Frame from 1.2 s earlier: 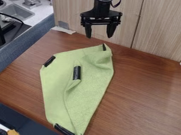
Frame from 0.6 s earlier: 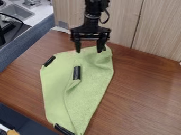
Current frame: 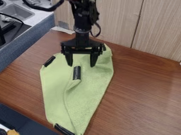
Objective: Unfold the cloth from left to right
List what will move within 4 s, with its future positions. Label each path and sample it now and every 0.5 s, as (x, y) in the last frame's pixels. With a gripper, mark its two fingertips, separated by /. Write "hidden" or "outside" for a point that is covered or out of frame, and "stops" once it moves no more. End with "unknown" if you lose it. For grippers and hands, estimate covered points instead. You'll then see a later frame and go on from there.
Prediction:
light green cloth with black tape: (75, 84) (75, 84) (74, 84) (72, 83) (72, 83) (75, 84) (84, 86) (92, 86) (94, 87)
black robot gripper: (71, 66)/(92, 67) (66, 77)/(87, 78) (68, 79)/(82, 80) (71, 78)/(77, 79) (71, 71)/(77, 71) (96, 66)/(102, 66) (131, 74)/(138, 74) (145, 89)/(152, 90) (139, 92)/(157, 94)

